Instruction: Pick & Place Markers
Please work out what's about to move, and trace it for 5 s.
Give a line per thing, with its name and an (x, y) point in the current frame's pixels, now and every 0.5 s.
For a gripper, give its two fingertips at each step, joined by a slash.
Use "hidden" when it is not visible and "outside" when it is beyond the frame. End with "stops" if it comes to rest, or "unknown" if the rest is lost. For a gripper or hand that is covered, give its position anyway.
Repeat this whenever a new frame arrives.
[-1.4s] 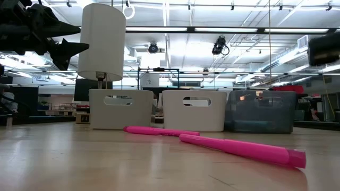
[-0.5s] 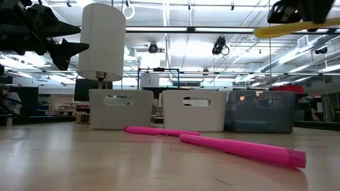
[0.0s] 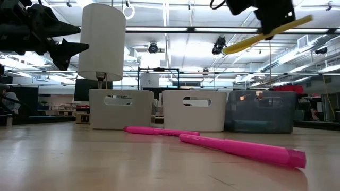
yellow marker: (267, 35) (242, 56) (218, 77) (193, 98) hidden hidden hidden hidden hidden hidden hidden
robot's right gripper: (268, 37)/(268, 38) (222, 54)/(223, 54) (198, 72)/(198, 72) (191, 100)/(192, 100) (186, 119)/(187, 120) (180, 121)/(182, 122) (175, 120)/(188, 124) (175, 108)/(189, 112) (173, 77)/(186, 83) (175, 42)/(188, 52) (182, 11)/(193, 27)

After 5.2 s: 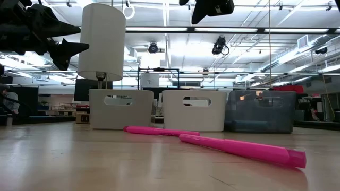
pink marker: (161, 132) (161, 132) (161, 132) (161, 132) (162, 132) (162, 132) (162, 132) (168, 123) (178, 83) (188, 52) (191, 46)
robot's right gripper: (184, 8)/(195, 25) (175, 26)/(186, 40) (171, 77)/(181, 83) (171, 111)/(181, 112) (171, 132)/(181, 130) (176, 139)/(183, 135) (175, 140)/(178, 138) (181, 127)/(182, 126) (193, 87)/(193, 88) (199, 50)/(200, 51) (199, 42)/(200, 43)

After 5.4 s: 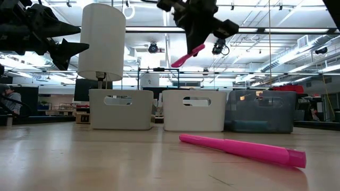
pink marker: (188, 56) (193, 71) (188, 88) (191, 106) hidden hidden hidden hidden hidden hidden hidden
robot's right gripper: (191, 54)/(193, 55) (194, 69)/(195, 69) (187, 85)/(188, 85) (193, 107)/(194, 107) (191, 123)/(192, 123) (185, 124)/(197, 125) (184, 114)/(200, 115) (180, 94)/(197, 97) (176, 72)/(192, 75) (158, 60)/(173, 67) (143, 30)/(163, 44)

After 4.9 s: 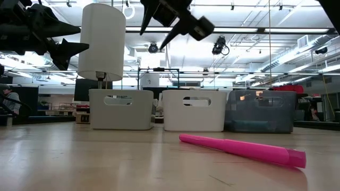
pink marker: (243, 150) (243, 150) (243, 150) (243, 150) (243, 150) (243, 150) (244, 149) (245, 122) (243, 59) (233, 28) (215, 40)
robot's right gripper: (142, 35)/(160, 48) (163, 23)/(187, 38) (182, 27)/(208, 40) (193, 69)/(222, 78) (202, 118)/(233, 121) (203, 157)/(233, 154) (214, 158)/(226, 157) (230, 128)/(233, 128) (227, 69)/(230, 70) (216, 33)/(219, 34) (214, 45)/(216, 46)

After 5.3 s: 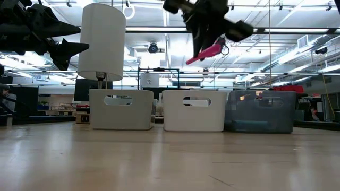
pink marker: (205, 54) (198, 67) (197, 82) (198, 93) hidden hidden hidden hidden hidden hidden hidden
robot's right gripper: (198, 58)/(200, 59) (191, 71)/(193, 72) (194, 79)/(195, 80) (194, 101)/(196, 101) (200, 116)/(201, 117) (196, 120)/(201, 121) (187, 110)/(202, 113) (173, 80)/(192, 89) (163, 30)/(173, 44) outside/(187, 5) (215, 24)/(217, 37)

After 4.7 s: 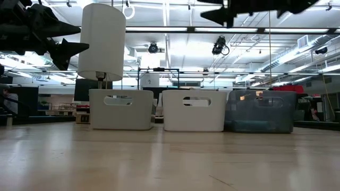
robot's right gripper: outside/(198, 14) (224, 31)/(225, 45) (239, 39)/(240, 53) (246, 56)/(248, 66) (253, 67)/(257, 75) (255, 59)/(259, 66) stops

